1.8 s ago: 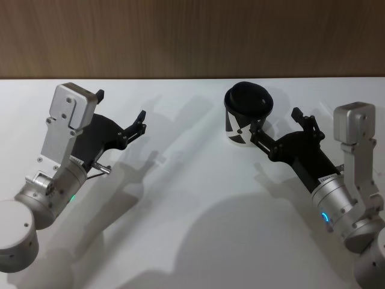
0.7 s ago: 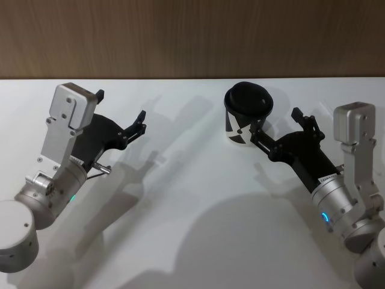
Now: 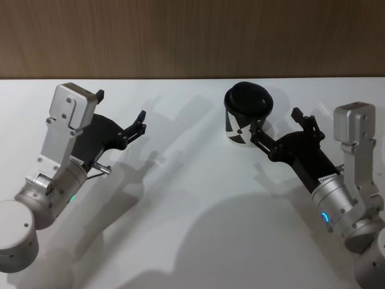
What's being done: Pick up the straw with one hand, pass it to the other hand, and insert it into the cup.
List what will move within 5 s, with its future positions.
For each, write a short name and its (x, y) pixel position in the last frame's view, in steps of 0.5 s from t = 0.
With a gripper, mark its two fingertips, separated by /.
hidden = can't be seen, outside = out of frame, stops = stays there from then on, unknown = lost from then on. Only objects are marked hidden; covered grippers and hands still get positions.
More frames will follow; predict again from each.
robot's right gripper: (255, 122)/(295, 111) (255, 122)/(295, 111) (255, 122)/(295, 111) (256, 123)/(296, 112) (272, 127)/(310, 115) (302, 125)/(338, 115) (327, 126)/(362, 116) (337, 135)/(371, 121) (344, 141)/(377, 128) (346, 144)/(378, 133) (345, 148)/(377, 137)

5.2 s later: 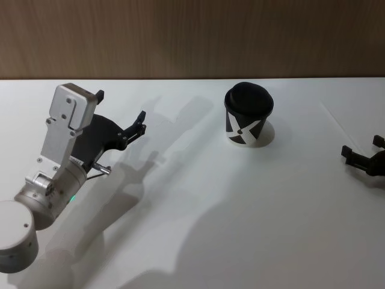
white straw: (344, 129) (344, 129) (344, 129) (344, 129) (344, 129) (344, 129) (343, 129) (341, 128) (337, 125) (340, 101) (337, 73)
robot's right gripper: (344, 148)/(376, 138) (343, 149)/(374, 139) (342, 150)/(373, 140) (341, 151)/(372, 141) (340, 152)/(370, 142) (339, 152)/(370, 143) (345, 149)/(363, 144) (353, 148)/(358, 147) (357, 144)/(358, 144) (362, 123)/(363, 122) (364, 98)/(365, 98)

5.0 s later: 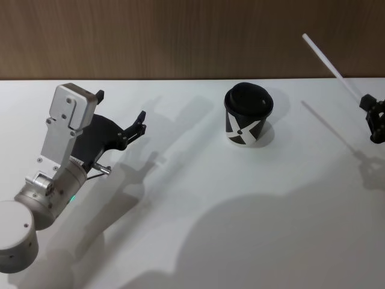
white straw: (337, 73) (313, 69) (289, 70) (278, 69) (275, 69) stops
robot's left gripper: (102, 92)/(142, 113) (102, 92)/(142, 113) (102, 92)/(142, 113) (109, 93)/(148, 115) (133, 89)/(170, 114) (164, 80)/(200, 104) (202, 71)/(234, 89) (232, 63)/(261, 72) (241, 62)/(269, 66) (248, 61)/(274, 61) (258, 60)/(283, 59)
robot's right gripper: (364, 98)/(365, 98) (346, 94)/(347, 93) (324, 92)/(325, 91) (315, 92)/(315, 91) (312, 92)/(313, 90) stops

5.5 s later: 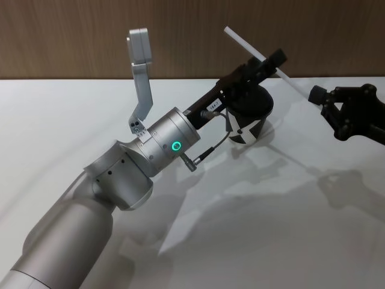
white straw: (274, 69) (274, 68) (274, 67) (274, 67) (273, 67) (272, 67) (265, 66) (262, 57) (266, 50) (267, 47) (269, 50)
robot's left gripper: (260, 57)/(282, 53) (259, 56)/(280, 50) (263, 54)/(276, 50) (266, 54)/(269, 53) (266, 55)/(266, 55) (265, 55)/(265, 55) (258, 51)/(259, 51) (258, 39)/(259, 40) (269, 34)/(270, 35) (272, 33)/(273, 35) (275, 38)/(276, 39)
robot's right gripper: (311, 91)/(312, 90) (311, 91)/(312, 90) (311, 91)/(312, 90) (311, 91)/(312, 90) (309, 93)/(312, 88) (300, 99)/(316, 80) (296, 107)/(322, 73) stops

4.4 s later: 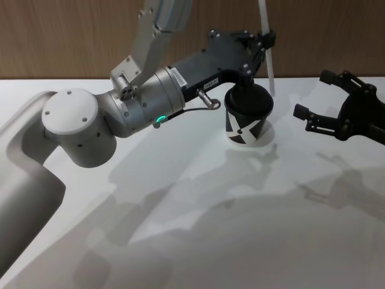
white straw: (267, 46) (269, 49) (271, 52) (271, 56) (271, 61) (269, 69) (268, 82) (269, 95) stops
robot's left gripper: (271, 33)/(273, 35) (274, 37)/(276, 38) (276, 40)/(278, 42) (277, 44)/(278, 46) (277, 50)/(278, 52) (274, 57)/(276, 59) (271, 58)/(276, 64) (265, 51)/(284, 71) (244, 47)/(274, 80) (219, 50)/(252, 82) (201, 45)/(237, 74)
robot's right gripper: (296, 107)/(322, 73) (296, 107)/(322, 73) (296, 107)/(322, 73) (296, 107)/(322, 73) (296, 107)/(322, 73) (296, 107)/(322, 73) (296, 107)/(322, 73) (296, 107)/(322, 73) (300, 92)/(328, 62) (312, 43)/(344, 25) (295, 32)/(326, 23)

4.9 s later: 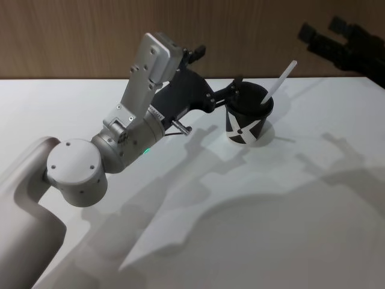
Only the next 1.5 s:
robot's left gripper: (204, 47)/(240, 77) (195, 36)/(234, 64) (192, 36)/(231, 63) (192, 40)/(230, 67)
robot's right gripper: (300, 29)/(331, 20) (275, 54)/(305, 36) (264, 71)/(294, 43) (261, 76)/(291, 45)

